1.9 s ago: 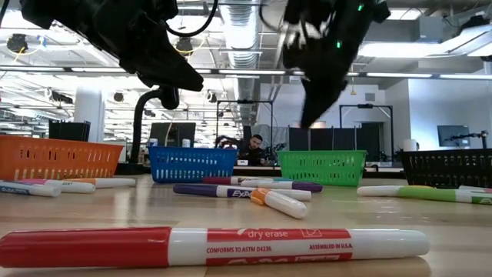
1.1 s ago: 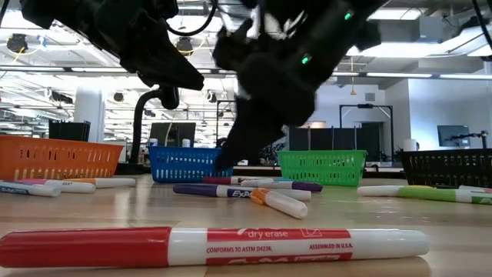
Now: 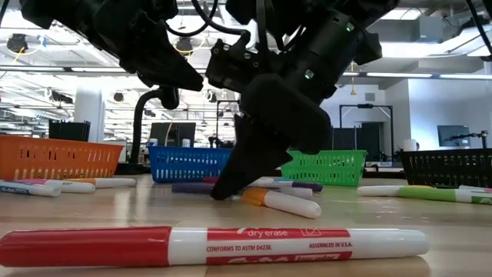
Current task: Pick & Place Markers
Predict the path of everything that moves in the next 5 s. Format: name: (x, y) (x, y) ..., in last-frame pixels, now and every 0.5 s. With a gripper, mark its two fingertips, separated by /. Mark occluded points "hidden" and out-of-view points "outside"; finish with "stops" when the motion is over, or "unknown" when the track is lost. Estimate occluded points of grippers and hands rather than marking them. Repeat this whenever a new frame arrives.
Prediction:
dark indigo marker: (242, 192) (256, 169) (297, 132) (329, 136) (336, 146) hidden hidden hidden hidden hidden hidden
robot's right gripper: (217, 202)/(219, 196) (219, 194)/(219, 193) (293, 104)/(294, 104) (320, 152)/(321, 150) (315, 156)/(316, 154) (311, 157)/(314, 152) (256, 129)/(260, 126) (239, 168)/(243, 165) (240, 187)/(244, 184) stops

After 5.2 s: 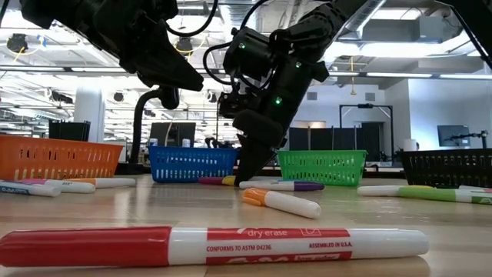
magenta marker: (241, 182) (239, 182) (234, 183) (236, 183) (245, 183) (256, 182) (287, 140) (313, 133) hidden hidden hidden
yellow marker: (251, 181) (251, 181) (251, 178) (254, 179) (258, 182) stops
robot's right gripper: (237, 186)/(241, 185) (230, 183)/(233, 182) (225, 179)/(227, 179) (231, 185)/(234, 184) (217, 177)/(220, 176) (222, 189)/(222, 188) (255, 129)/(256, 129) (292, 142)/(292, 142) (286, 151)/(290, 149) (277, 127)/(279, 128) (291, 171)/(289, 169)

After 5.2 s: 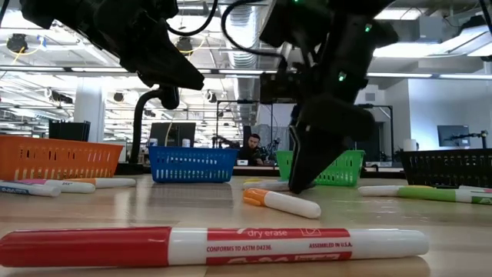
purple marker: (281, 185) (289, 184) (291, 184) (289, 183) (300, 163) (314, 139) (328, 115) (400, 95) hidden hidden hidden
robot's left gripper: (202, 86)/(202, 81) (202, 86)/(202, 81) (202, 86)/(202, 81) (202, 86)/(202, 81) (202, 86)/(201, 81) (202, 86)/(201, 81) (201, 86)/(201, 81) (196, 84)/(193, 75) stops
robot's right gripper: (293, 194)/(291, 189) (280, 173)/(277, 168) (278, 177)/(278, 174) (287, 184)/(283, 179) (289, 201)/(279, 192) (285, 193)/(285, 193) (323, 120)/(323, 119) (409, 113)/(409, 112) (451, 160)/(453, 160) (439, 149)/(445, 151) (321, 78)/(320, 86)

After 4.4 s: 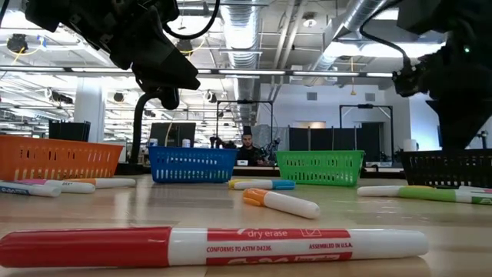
light blue marker: (264, 185) (264, 185) (264, 185) (268, 185) (275, 145) (402, 117) (459, 136) hidden hidden hidden hidden
robot's left gripper: (197, 85)/(195, 76) (198, 85)/(195, 76) (198, 85)/(195, 75) (198, 85)/(195, 75) (197, 85)/(195, 76) (197, 85)/(195, 76) (197, 85)/(195, 76) (197, 85)/(194, 75) (130, 137)/(124, 133) (124, 156)/(121, 154) (116, 156)/(114, 154)
robot's right gripper: (447, 158)/(453, 158) (347, 84)/(348, 94) (277, 151)/(277, 150) (278, 199)/(277, 196) (280, 149)/(280, 149) (405, 118)/(404, 119) (476, 135)/(477, 135) (470, 145)/(473, 146) (345, 70)/(347, 84) (309, 34)/(310, 49) (309, 35)/(309, 48)

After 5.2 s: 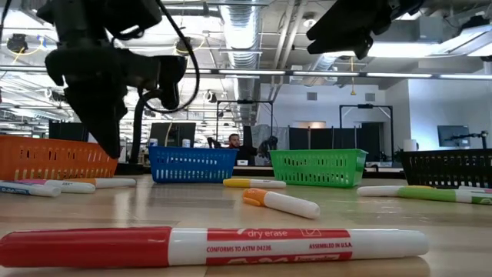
orange marker: (99, 183) (94, 182) (113, 159) (176, 94) (223, 48) (229, 46) (230, 48) (230, 49) hidden hidden hidden
robot's left gripper: (117, 157)/(114, 154) (103, 184)/(99, 188) (110, 180)/(110, 180) (201, 62)/(201, 59) (228, 43)/(228, 41) (238, 37)/(238, 35) (238, 39)/(238, 36) stops
robot's right gripper: (307, 38)/(307, 50) (307, 43)/(307, 55) (307, 43)/(307, 54) (262, 53)/(262, 64) (224, 62)/(225, 72) (198, 49)/(200, 60) (202, 67)/(203, 71) (202, 68)/(203, 71) (250, 74)/(250, 77) (486, 110)/(488, 111) outside

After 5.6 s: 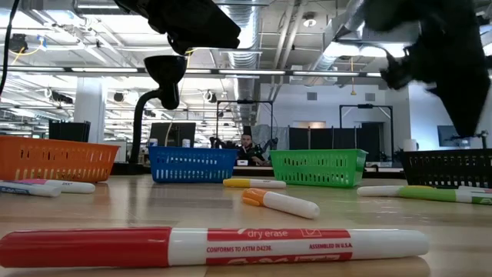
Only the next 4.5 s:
orange marker: (281, 203) (281, 203) (279, 203) (269, 202) (289, 214) (314, 230) (270, 228) (256, 224) (272, 182) (290, 133)
red marker: (212, 246) (212, 246) (212, 246) (212, 246) (219, 256) (228, 268) (220, 263) (215, 252) (213, 244) (213, 243)
robot's left gripper: (237, 43)/(237, 34) (224, 44)/(220, 34) (215, 52)/(212, 42) (210, 61)/(205, 52) (209, 61)/(205, 53) (209, 62)/(205, 53) (209, 61)/(205, 53) (207, 64)/(203, 55) stops
robot's right gripper: (469, 140)/(473, 138) (333, 72)/(335, 85) (265, 161)/(273, 164) (244, 206)/(254, 202) (254, 175)/(261, 174) (338, 143)/(304, 140) (311, 109)/(260, 108) (303, 254)/(248, 225) (254, 232)/(249, 230) (332, 112)/(331, 113)

